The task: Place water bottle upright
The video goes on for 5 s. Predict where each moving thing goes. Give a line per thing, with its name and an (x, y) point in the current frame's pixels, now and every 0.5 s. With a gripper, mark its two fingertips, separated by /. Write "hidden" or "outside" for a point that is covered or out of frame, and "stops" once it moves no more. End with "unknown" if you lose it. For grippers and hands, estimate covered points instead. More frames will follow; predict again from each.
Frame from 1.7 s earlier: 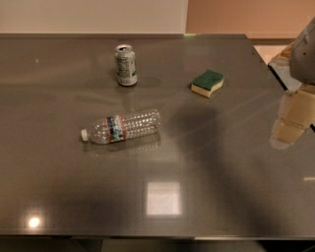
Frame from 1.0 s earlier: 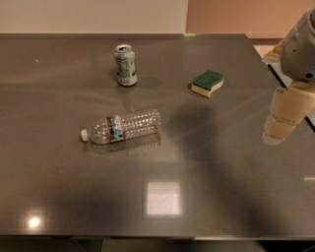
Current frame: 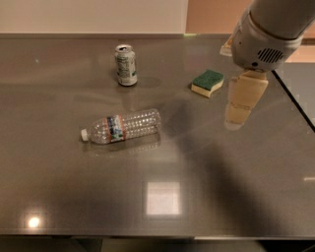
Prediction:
clear plastic water bottle: (123, 127) (123, 127) (123, 127) (123, 127) (123, 127) (123, 127) (123, 127) (123, 127) (123, 127) (128, 121) (134, 115)
robot gripper: (232, 127)/(222, 52) (200, 124)/(188, 56) (178, 125)/(165, 61) (161, 126)/(148, 67) (147, 132)/(135, 74) (133, 140)/(124, 83) (123, 148)/(116, 92) (116, 154)/(110, 100) (113, 158)/(108, 106) (119, 145)/(115, 105) (124, 132)/(121, 103)

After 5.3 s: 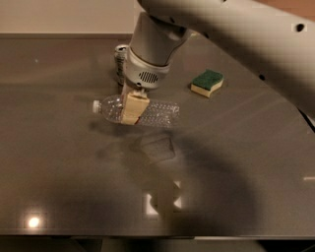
clear plastic water bottle: (137, 111) (149, 101) (161, 91) (169, 85) (172, 89) (174, 92) (175, 96) (175, 99) (176, 101) stops
robot gripper: (127, 124)/(125, 102) (138, 111)/(140, 88) (149, 98)/(155, 73) (157, 90)/(166, 65) (160, 93)/(169, 71) (162, 96)/(172, 76) (163, 100)/(173, 83) (164, 103)/(175, 86) (165, 104)/(176, 88) stops

